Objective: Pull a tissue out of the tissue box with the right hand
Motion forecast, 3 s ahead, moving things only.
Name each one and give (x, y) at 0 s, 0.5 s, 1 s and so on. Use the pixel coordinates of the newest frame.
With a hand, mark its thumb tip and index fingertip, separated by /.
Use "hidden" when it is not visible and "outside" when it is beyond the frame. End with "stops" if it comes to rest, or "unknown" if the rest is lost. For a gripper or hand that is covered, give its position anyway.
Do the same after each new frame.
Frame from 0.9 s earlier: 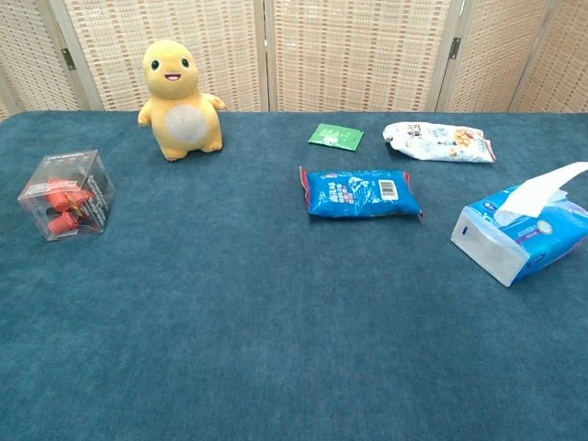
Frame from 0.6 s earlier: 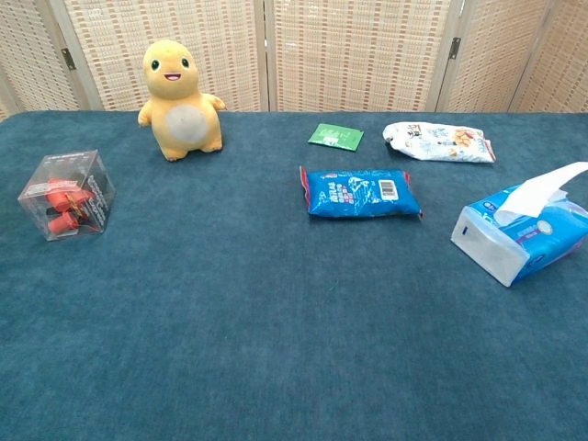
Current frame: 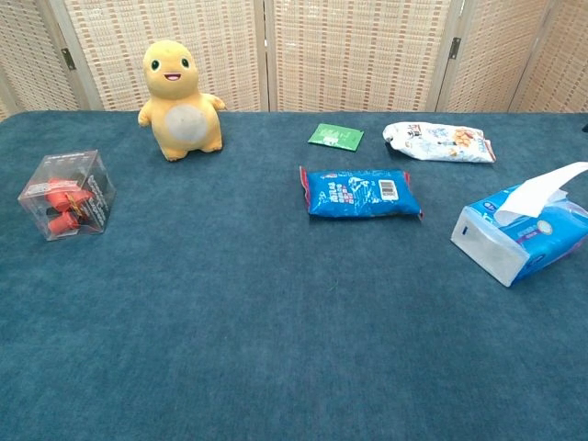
white tissue: (532, 195) (532, 195) (529, 199) (542, 191) (557, 258) (558, 332) hidden
right robot hand: outside (556, 210)/(534, 168) (559, 190)/(566, 177) outside outside outside outside

